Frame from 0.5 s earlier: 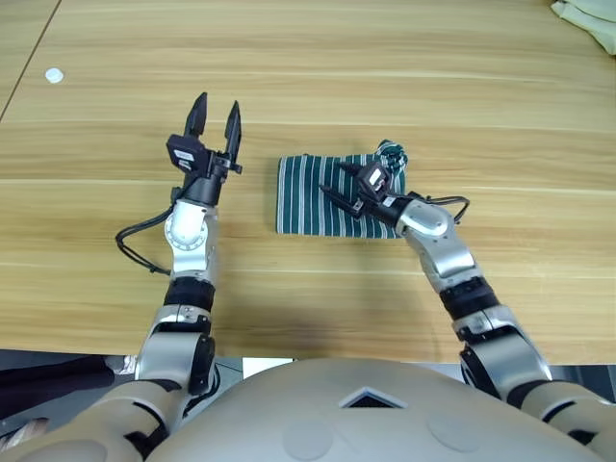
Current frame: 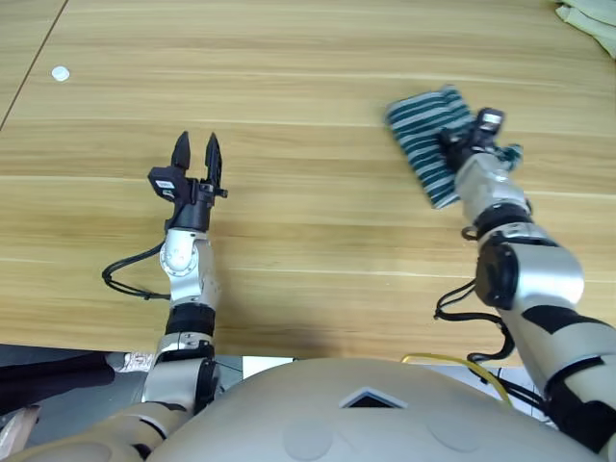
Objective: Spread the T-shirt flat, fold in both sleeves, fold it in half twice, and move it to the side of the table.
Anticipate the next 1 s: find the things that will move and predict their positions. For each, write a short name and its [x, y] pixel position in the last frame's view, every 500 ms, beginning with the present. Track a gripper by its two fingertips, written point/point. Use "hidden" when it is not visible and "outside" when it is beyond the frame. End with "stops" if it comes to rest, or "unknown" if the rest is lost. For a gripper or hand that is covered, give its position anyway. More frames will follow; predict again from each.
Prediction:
green striped T-shirt: [448, 147] [556, 183] [556, 183]
left gripper: [186, 131]/[213, 133] [156, 173]/[181, 168] [170, 175]/[192, 167]
right gripper: [441, 136]/[449, 130] [541, 177]/[550, 171] [360, 139]/[379, 136]

